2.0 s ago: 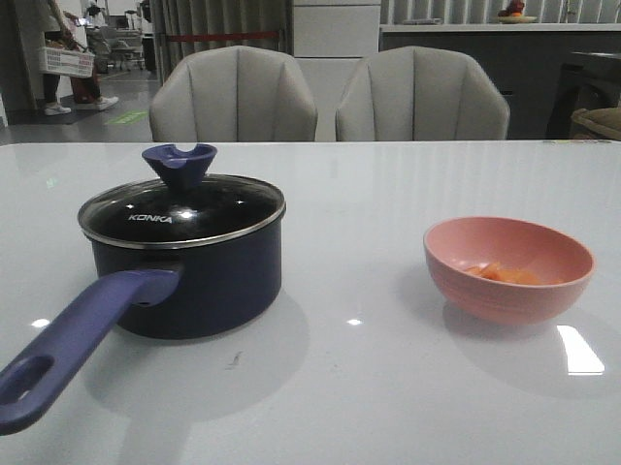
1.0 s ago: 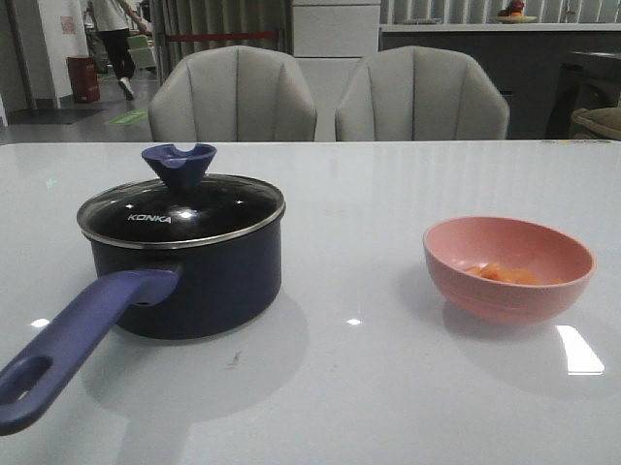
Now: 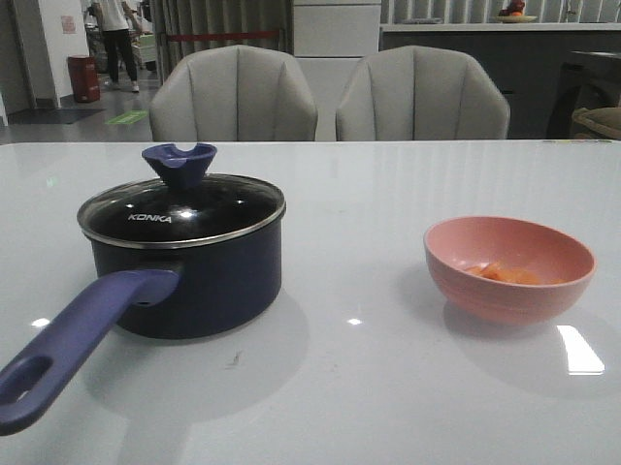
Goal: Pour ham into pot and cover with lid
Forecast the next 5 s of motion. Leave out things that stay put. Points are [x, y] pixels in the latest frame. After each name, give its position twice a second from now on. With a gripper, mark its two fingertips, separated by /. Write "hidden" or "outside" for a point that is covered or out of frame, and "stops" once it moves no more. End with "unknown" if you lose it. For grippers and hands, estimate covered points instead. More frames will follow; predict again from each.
glass lid with blue knob: [181, 203] [181, 203] [181, 203] [181, 203] [181, 203] [181, 203] [181, 203] [181, 203] [181, 202] [179, 183] [121, 163]
left gripper: outside outside outside outside outside [132, 157]/[233, 156] [131, 173]/[234, 171] [133, 175]/[233, 172] [140, 176]/[228, 173] [139, 156]/[225, 152] outside

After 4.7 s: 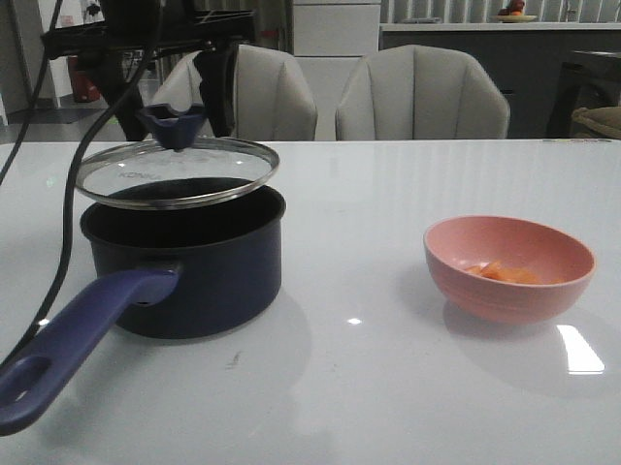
glass lid with blue knob: [177, 166] [70, 161] [6, 181] [10, 240] [15, 283] [19, 294] stops

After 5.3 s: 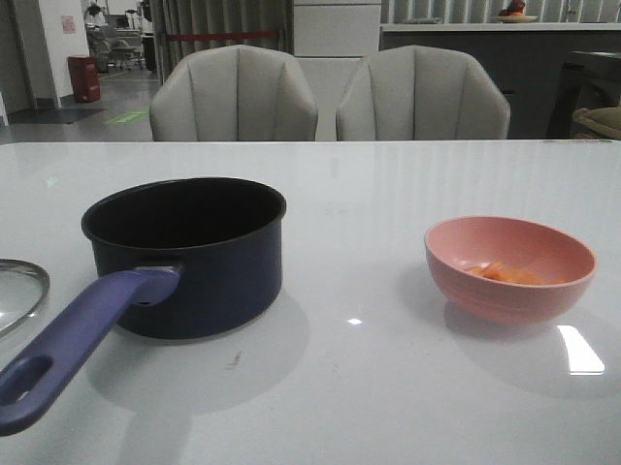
pink bowl: [509, 269] [509, 269] [509, 269] [509, 269] [513, 269] [494, 237] [420, 146] [261, 93] [185, 73] [154, 57] [157, 44]
orange ham slices: [507, 277] [507, 277] [507, 277] [507, 277] [512, 277] [492, 246] [416, 156] [263, 113] [193, 108] [163, 115] [186, 169]
right gripper: outside outside outside [579, 215]/[619, 220] [560, 270]/[614, 272] [543, 243]/[574, 245] [470, 148]/[499, 152] [316, 92]/[344, 96] [229, 75]/[254, 82] [179, 72]/[201, 84] [193, 88]/[214, 96]

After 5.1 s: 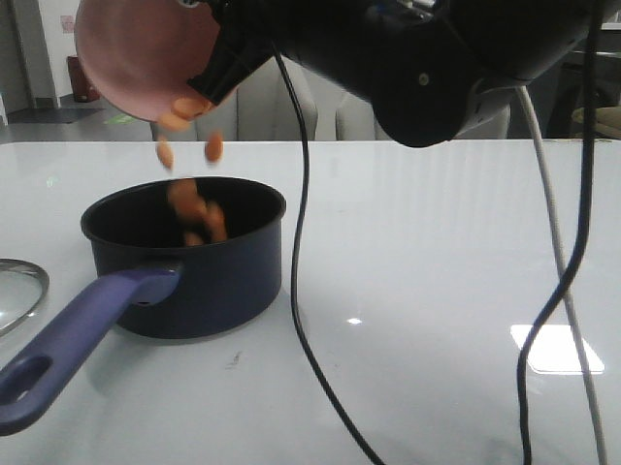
pink bowl: [158, 41] [160, 36] [181, 38] [276, 97] [392, 170] [492, 238] [495, 273] stops
right gripper: [197, 93]/[218, 100] [192, 73]/[215, 82] [234, 31]/[261, 38] [332, 86]/[361, 90] [443, 164]/[474, 165] [536, 233]/[569, 232] [534, 252]/[573, 250] [563, 167]/[600, 165] [594, 48]/[619, 48] outside outside

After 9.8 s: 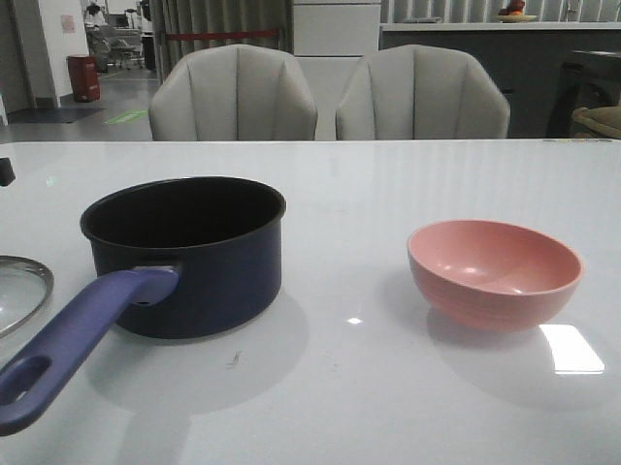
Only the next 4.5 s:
glass lid with blue knob: [21, 292] [18, 258] [25, 111] [136, 125] [162, 186] [167, 181] [166, 182] [173, 201] stops
left gripper: outside outside outside [87, 96]/[169, 92] [123, 157]/[199, 159] [128, 154]/[203, 156] [127, 155]/[202, 157] [139, 173]/[213, 173] [129, 127]/[208, 129] [120, 81]/[202, 83]

